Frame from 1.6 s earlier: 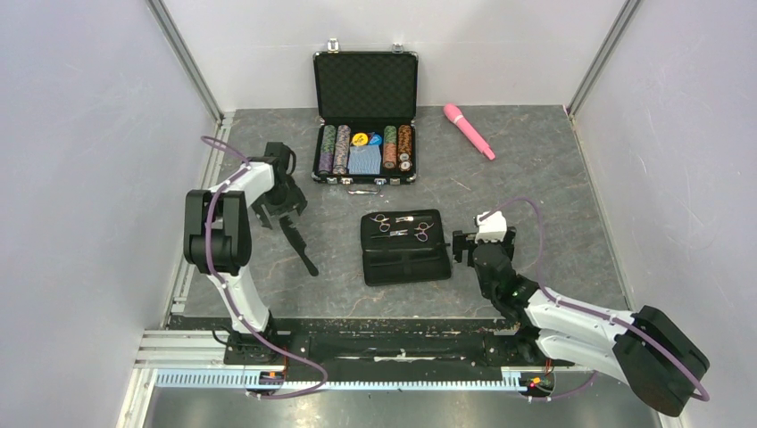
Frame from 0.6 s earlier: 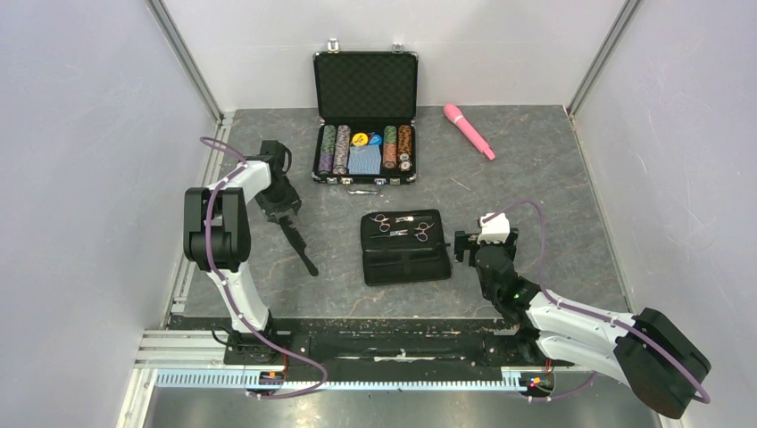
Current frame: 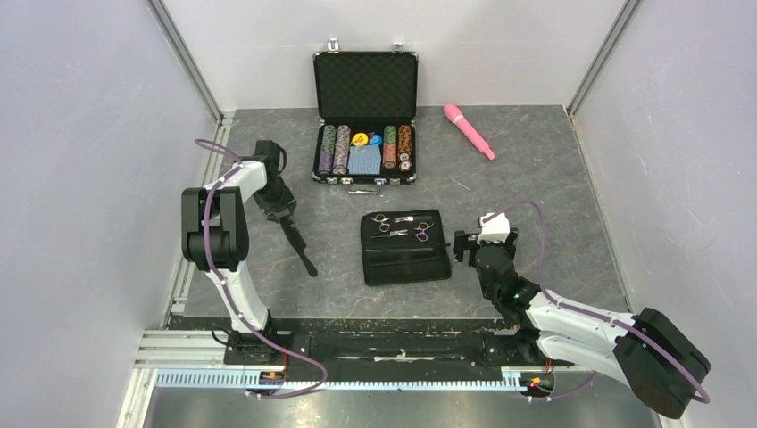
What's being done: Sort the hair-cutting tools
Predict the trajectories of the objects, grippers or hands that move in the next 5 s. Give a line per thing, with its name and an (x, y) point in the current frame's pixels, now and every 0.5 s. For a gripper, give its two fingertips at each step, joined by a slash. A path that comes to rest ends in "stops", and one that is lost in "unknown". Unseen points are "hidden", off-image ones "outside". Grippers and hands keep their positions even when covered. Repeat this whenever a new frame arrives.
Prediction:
black comb: (298, 245) (299, 245) (300, 246) (303, 241) (306, 233) (320, 231) (330, 229) (340, 230) (371, 220) (416, 202) (433, 202)
robot's left gripper: (278, 221)/(290, 214) (279, 220)/(287, 215) (279, 221)/(287, 216) (278, 213)/(286, 208) (285, 202)/(293, 197) (300, 196)/(308, 193) (311, 196)/(319, 192) (316, 194)/(325, 191) (316, 191)/(344, 187) (385, 223)/(411, 236) (409, 234)/(433, 254)
robot's right gripper: (460, 236)/(494, 234) (460, 236)/(494, 234) (460, 236)/(495, 234) (453, 237)/(486, 232) (416, 246)/(441, 228) (363, 234)/(378, 215) (333, 237)/(346, 223) (332, 231)/(332, 231) (368, 220)/(368, 220) (419, 196)/(419, 196) (428, 200)/(428, 200)

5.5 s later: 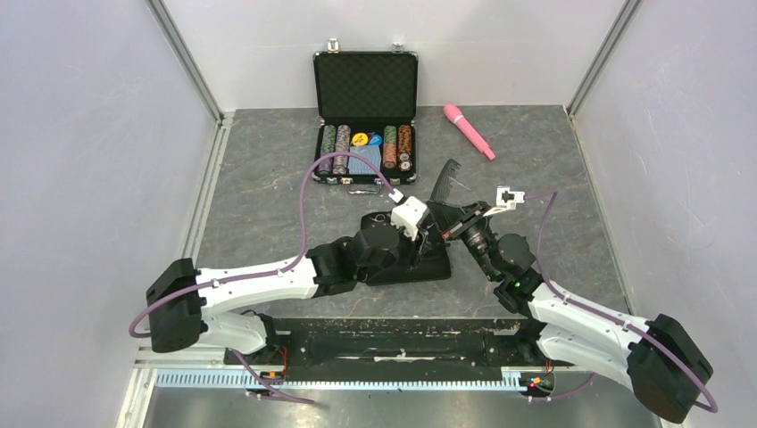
black comb: (434, 202) (431, 202) (413, 224) (415, 229) (417, 231) (422, 235) (430, 242) (438, 248) (442, 248) (443, 253) (444, 256)
robot's left gripper: (417, 234)/(430, 243) (415, 233)/(420, 237) (392, 253)/(397, 257) (395, 256)/(400, 261) (397, 258)/(401, 263) (396, 258)/(401, 264) (374, 251)/(393, 266) (364, 267)/(373, 271) (366, 276)/(370, 277) stops
robot's right gripper: (429, 200)/(429, 200) (425, 202)/(435, 202) (447, 188)/(470, 179) (441, 203)/(454, 196) (443, 199)/(449, 196) (447, 198)/(447, 198) (460, 209)/(460, 209) (471, 221)/(471, 221) (475, 223)/(475, 223) (475, 232)/(475, 232) (475, 241)/(475, 241)

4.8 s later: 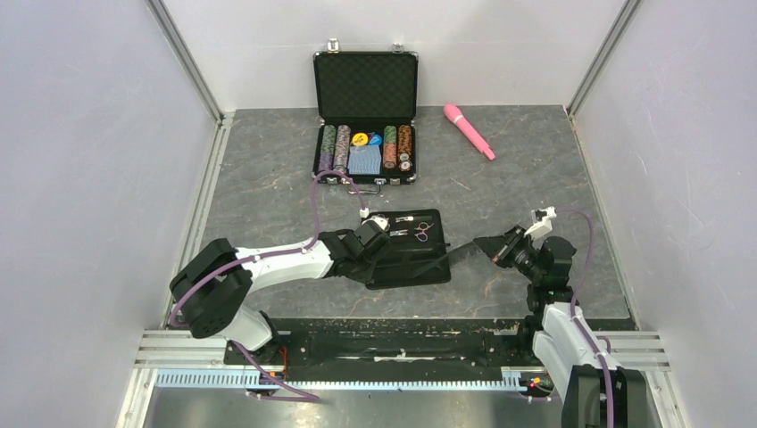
black comb: (444, 258) (446, 254) (444, 264) (437, 266) (429, 268) (417, 270) (406, 270) (401, 271) stops
robot's right gripper: (474, 239)/(474, 239) (478, 231)/(479, 231) (476, 248)/(479, 250) (468, 256)/(481, 259) (465, 254)/(486, 254) (447, 270)/(470, 266) (424, 273)/(448, 266) (427, 258)/(454, 253) (424, 266)/(449, 261) (420, 269)/(445, 263) (414, 270)/(438, 264)

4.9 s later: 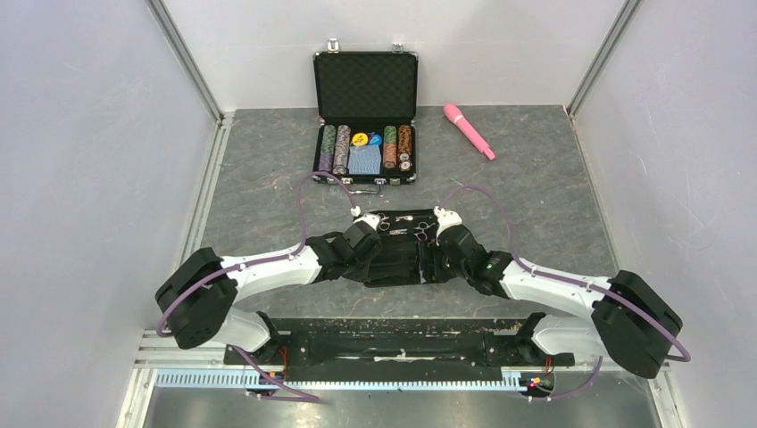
black comb: (399, 272) (399, 272) (399, 272) (399, 272) (399, 272) (399, 272) (399, 272) (399, 272) (392, 273) (369, 272) hidden
black zip case with scissors: (405, 248) (405, 248) (405, 248) (405, 248) (405, 248) (404, 248) (404, 248) (403, 247) (400, 250) (384, 260) (385, 260)
robot's left gripper: (365, 272)/(366, 272) (365, 272)/(366, 272) (366, 272)/(367, 272) (366, 272)/(367, 272) (366, 272)/(367, 272) (365, 271)/(367, 272) (343, 254)/(368, 255) (307, 228)/(340, 224) (279, 225)/(315, 221) (270, 224)/(306, 217) (295, 232)/(330, 231)
robot's right gripper: (415, 270)/(439, 263) (407, 272)/(431, 265) (412, 268)/(437, 261) (420, 270)/(447, 263) (417, 275)/(443, 268) (416, 274)/(443, 266) (418, 269)/(441, 254) (414, 280)/(425, 266) (404, 282)/(405, 281) (348, 279)/(348, 279) (367, 247)/(367, 247)

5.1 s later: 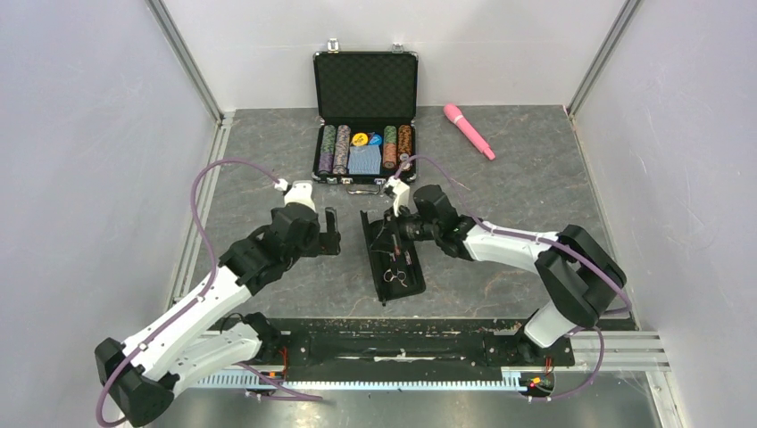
black zip case with scissors: (392, 257) (395, 255) (396, 259) (400, 260) (400, 261) (399, 261) (398, 258) (386, 253) (366, 246) (362, 242) (361, 240)
robot's left gripper: (304, 235)/(338, 235) (341, 240)/(369, 241) (374, 259)/(393, 260) (381, 258)/(399, 259) (370, 253)/(395, 250) (372, 265)/(390, 260) (382, 262)/(383, 262) (365, 253)/(365, 253) (346, 252)/(346, 252) (352, 252)/(352, 252) (353, 250)/(353, 250)
robot's right gripper: (374, 245)/(374, 245) (398, 246)/(398, 246) (414, 250)/(417, 249) (414, 260)/(424, 257) (418, 267)/(422, 265) (414, 267)/(420, 265) (411, 263)/(418, 261) (400, 265)/(408, 258) (386, 287)/(392, 280) (376, 287)/(382, 279) (379, 279)/(379, 279)

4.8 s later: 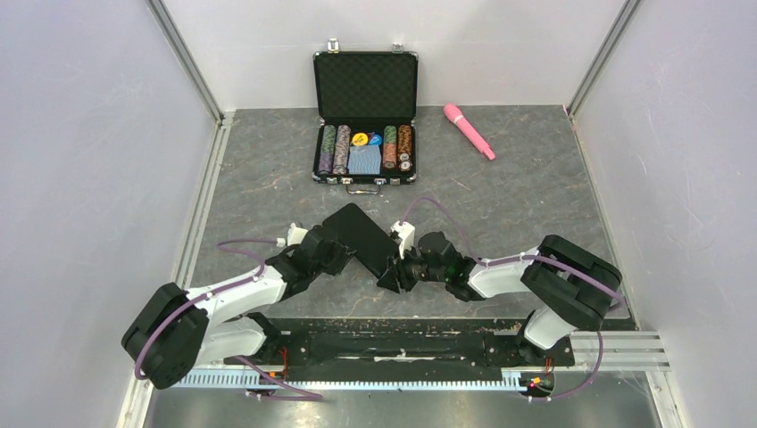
black zip case with scissors: (362, 241) (358, 237) (374, 235) (380, 239) (377, 238) (378, 240) (393, 237) (393, 240) (404, 248) (414, 254) (415, 253)
robot's left gripper: (353, 250)/(353, 250) (349, 247)/(349, 247) (358, 247)/(359, 246) (358, 247)/(380, 231) (359, 262)/(378, 251) (370, 264)/(373, 262) (370, 263)/(371, 263) (367, 264)/(385, 256) (388, 237)/(411, 228) (355, 256)/(376, 244) (374, 257)/(379, 254)
robot's right gripper: (377, 283)/(381, 278) (390, 276)/(390, 276) (403, 276)/(403, 276) (393, 286)/(393, 286) (383, 280)/(383, 280) (388, 281)/(388, 281) (435, 258)/(435, 258) (426, 270)/(426, 270) (398, 292)/(398, 292) (386, 281)/(386, 281) (383, 278)/(383, 278)

